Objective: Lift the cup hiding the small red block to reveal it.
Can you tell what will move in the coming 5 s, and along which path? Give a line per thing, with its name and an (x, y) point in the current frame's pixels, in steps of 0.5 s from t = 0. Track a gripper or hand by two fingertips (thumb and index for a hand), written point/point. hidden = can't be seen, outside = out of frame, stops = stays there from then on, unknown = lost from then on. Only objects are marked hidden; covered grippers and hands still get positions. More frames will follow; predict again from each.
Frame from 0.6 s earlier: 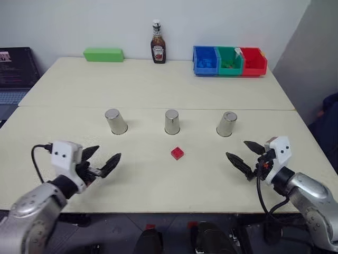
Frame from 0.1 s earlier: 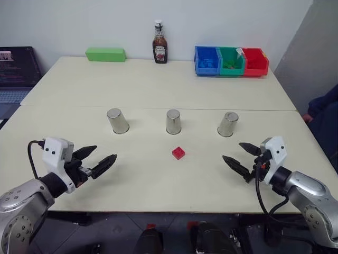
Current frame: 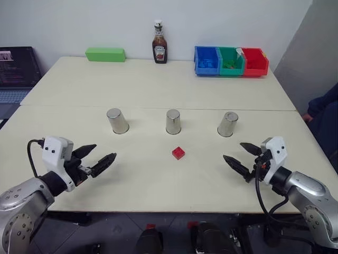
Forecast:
steel cup: (173, 122) (173, 122) (173, 122) (174, 126) (179, 149) (183, 121) (207, 116) (231, 126) stops
steel cup: (228, 124) (228, 124) (228, 124) (228, 124) (228, 124) (219, 126) (196, 126) (170, 120) stops
left gripper: (97, 145)/(116, 153) (96, 142)/(116, 151) (96, 140)/(116, 149) (96, 138)/(115, 147) (94, 137)/(113, 146) (93, 137)/(112, 146) (94, 136)/(113, 146) (97, 136)/(115, 146) (112, 138)/(128, 151) (139, 141)/(149, 161) (148, 145)/(156, 167)
right gripper: (240, 143)/(223, 155) (241, 144)/(224, 156) (242, 145)/(225, 156) (240, 142)/(223, 153) (241, 141)/(223, 152) (240, 141)/(222, 152) (240, 142)/(222, 153) (240, 142)/(223, 153) (246, 142)/(227, 150) (240, 131)/(224, 139) (237, 125)/(221, 130)
hand on the left: outside outside outside (194, 115)/(171, 111) (189, 149)/(171, 154) (191, 120)/(176, 125) (209, 112)/(194, 120) outside (245, 132)/(215, 127) outside outside
hand on the right: (303, 117)/(305, 122) (301, 113)/(304, 120) (299, 110)/(303, 117) (274, 101)/(271, 102) (224, 111)/(221, 121) (214, 114)/(212, 122) (189, 116)/(187, 123) (173, 103)/(171, 110) (221, 76)/(212, 65) outside outside

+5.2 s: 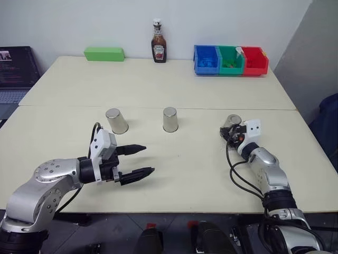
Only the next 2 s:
steel cup: (231, 127) (238, 117) (247, 141) stops
right gripper: (236, 125)/(221, 129) (243, 117)/(228, 120) (252, 141)/(236, 144) (255, 145)/(236, 151) (257, 153)/(238, 161)

